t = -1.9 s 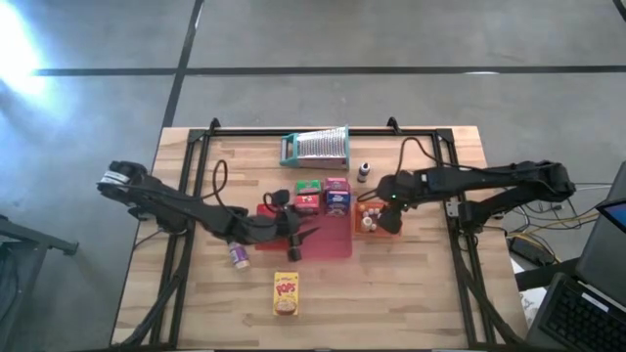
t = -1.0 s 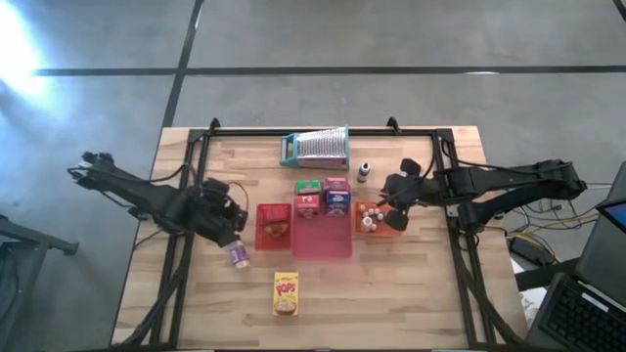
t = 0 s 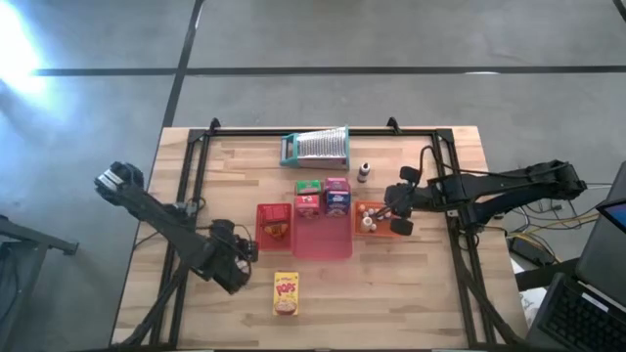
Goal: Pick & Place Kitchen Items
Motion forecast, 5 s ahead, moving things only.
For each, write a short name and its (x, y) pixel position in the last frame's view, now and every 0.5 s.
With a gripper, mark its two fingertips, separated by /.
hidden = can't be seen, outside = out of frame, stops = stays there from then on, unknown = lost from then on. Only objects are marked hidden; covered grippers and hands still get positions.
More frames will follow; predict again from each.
purple-labelled bottle with black cap: (238, 254) hidden hidden hidden hidden hidden (230, 251) (242, 239) (266, 240) (308, 247) (324, 251)
robot's left gripper: (231, 242)/(245, 244) (228, 245)/(242, 245) (223, 245)/(238, 244) (225, 241)/(238, 240) (220, 243)/(237, 241) (222, 242)/(237, 242) (233, 236)/(246, 239) (252, 223)/(261, 233) (271, 224)/(278, 240) (317, 235)/(318, 256) (335, 239)/(334, 261)
robot's right gripper: (386, 204)/(387, 198) (382, 205)/(384, 195) (382, 206)/(384, 195) (382, 205)/(384, 195) (382, 203)/(383, 197) (381, 202)/(382, 198) (379, 200)/(379, 199) (356, 222)/(356, 219) (364, 249)/(364, 249) (369, 263)/(369, 263) (361, 265)/(361, 260)

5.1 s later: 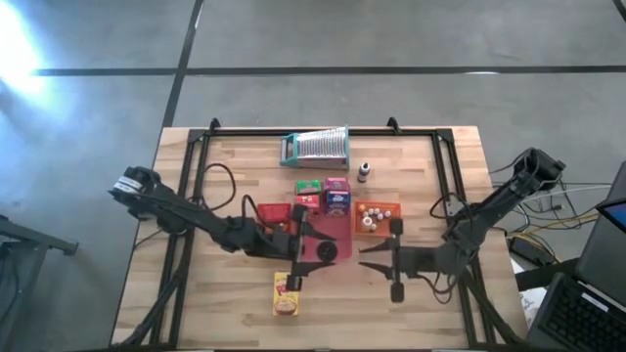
purple-labelled bottle with black cap: (327, 251) (344, 247) (363, 250) (361, 251) (361, 253) (362, 256) (364, 260) (365, 261) (364, 259) (361, 256) (360, 256)
robot's left gripper: (337, 240)/(335, 262) (353, 236)/(352, 258) (373, 240)/(370, 262) (373, 241)/(371, 263) (360, 229)/(358, 257) (337, 231)/(335, 257) (342, 240)/(340, 264) (352, 241)/(350, 266) (357, 241)/(354, 265) stops
robot's right gripper: (359, 263)/(359, 254) (353, 260)/(354, 237) (353, 262)/(354, 234) (353, 255)/(354, 241) (355, 257)/(355, 243) (364, 277)/(362, 264) (369, 275)/(367, 263) (369, 273)/(367, 261) (368, 271)/(367, 259) (365, 267)/(363, 255) (365, 267)/(363, 255)

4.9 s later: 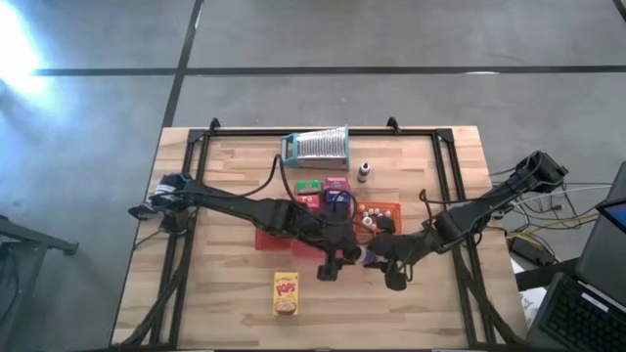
purple-labelled bottle with black cap: (360, 256) (359, 256) hidden hidden hidden hidden hidden hidden hidden hidden (267, 236)
robot's left gripper: (357, 240)/(354, 261) (355, 244)/(352, 261) (315, 231)/(315, 247) (284, 227)/(288, 243) (272, 226)/(276, 241) (266, 226)/(270, 241) (260, 228)/(264, 242) (262, 230)/(267, 244) (262, 232)/(266, 245) (263, 233)/(269, 250) (261, 228)/(269, 246)
robot's right gripper: (365, 267)/(363, 255) (366, 272)/(363, 253) (384, 263)/(384, 239) (396, 249)/(396, 229) (395, 248)/(395, 231) (395, 247)/(395, 233) (395, 246)/(395, 234) (395, 245)/(395, 235) stops

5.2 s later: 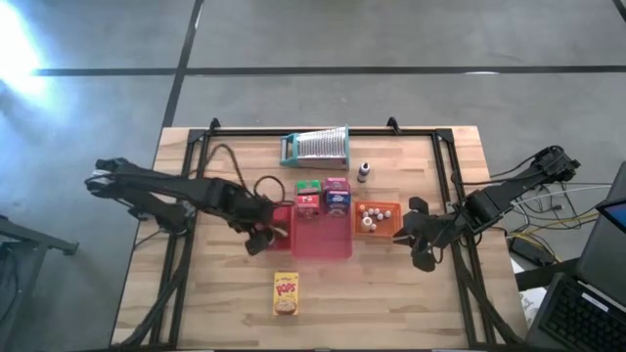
small dark bottle with white cap: (363, 173) (363, 173) (363, 173) (363, 173) (363, 173) (363, 173) (363, 173) (363, 173) hidden hidden (381, 184)
robot's right gripper: (394, 242)/(394, 238) (394, 243)/(394, 236) (388, 222)/(390, 214) (384, 190)/(387, 184) (369, 174)/(372, 169) (360, 172)/(365, 165) (364, 169)/(370, 161) (361, 165)/(365, 159) (363, 165)/(365, 161) (365, 165)/(366, 163) (381, 174)/(382, 173)

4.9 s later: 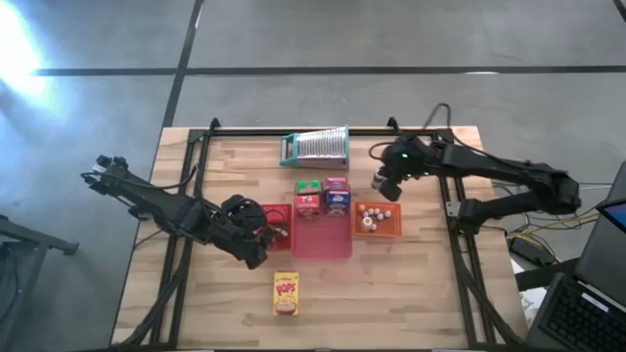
small dark bottle with white cap: (379, 180) (392, 201) (393, 215) (395, 218) (392, 221) (388, 224) stops
robot's left gripper: (263, 221)/(272, 241) (263, 221)/(272, 241) (263, 221)/(272, 241) (263, 221)/(272, 241) (263, 221)/(272, 241) (263, 221)/(272, 240) (263, 221)/(272, 240) (261, 229)/(271, 247) (264, 259)/(280, 272) (288, 263)/(305, 274) (286, 255)/(305, 263)
robot's right gripper: (378, 173)/(378, 172) (397, 193)/(398, 191) (398, 211)/(398, 209) (398, 213)/(398, 211) (394, 217)/(394, 216) (390, 220)/(390, 219) (389, 222)/(390, 214) (401, 204)/(402, 196) (426, 173)/(431, 163) (454, 152)/(463, 137) (462, 151)/(472, 132)

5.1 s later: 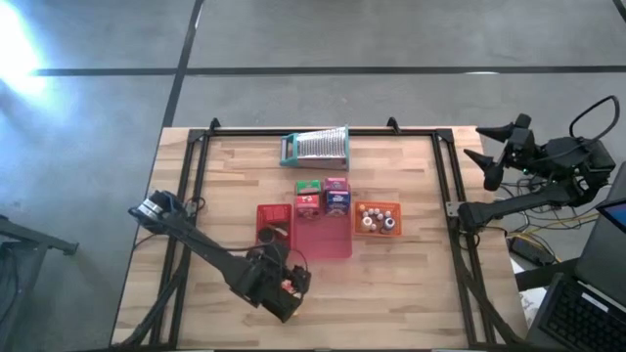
yellow Pops cereal box: (286, 293) (286, 293) (286, 293) (286, 293) (286, 293) (286, 293) (284, 293) (281, 292) (282, 292) (293, 288) (309, 280)
robot's left gripper: (283, 259)/(301, 266) (268, 281)/(293, 285) (271, 285)/(297, 290) (271, 286)/(297, 291) (277, 283)/(302, 288) (276, 278)/(301, 284) (271, 274)/(295, 281) (270, 272)/(294, 279) (272, 271)/(293, 277) (288, 268)/(308, 275) (303, 258)/(322, 267)

